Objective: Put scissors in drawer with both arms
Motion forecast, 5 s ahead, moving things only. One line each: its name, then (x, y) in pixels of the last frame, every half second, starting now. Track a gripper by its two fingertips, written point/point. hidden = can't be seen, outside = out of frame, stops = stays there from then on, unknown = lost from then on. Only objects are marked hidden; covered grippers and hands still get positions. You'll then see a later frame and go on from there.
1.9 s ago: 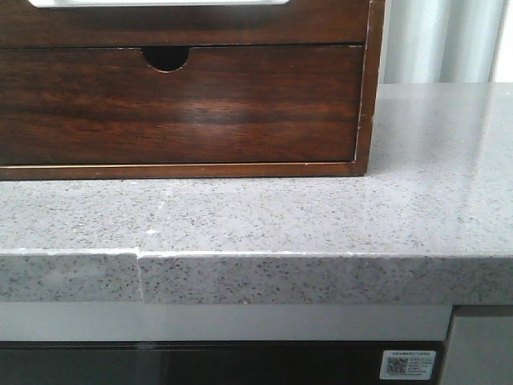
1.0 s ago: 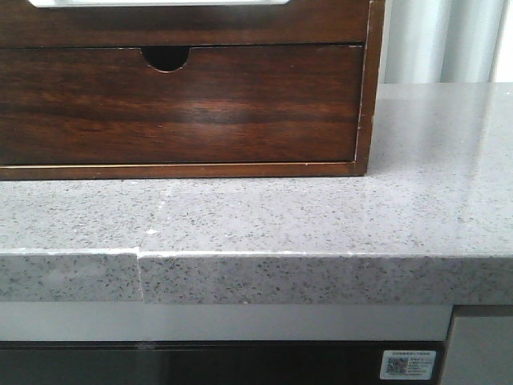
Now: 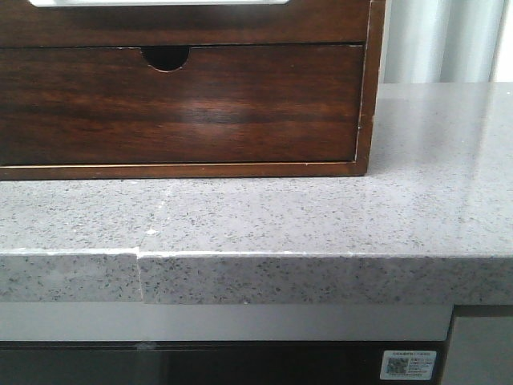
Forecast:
dark wooden drawer with white handle: (181, 22) (181, 22) (181, 22) (181, 22) (181, 22) (181, 22) (181, 22) (181, 22) (184, 22) (211, 38) (216, 41)
left gripper: outside outside outside outside outside outside (66, 29)/(59, 22) (93, 14)/(85, 6) (87, 2)/(80, 0) outside outside

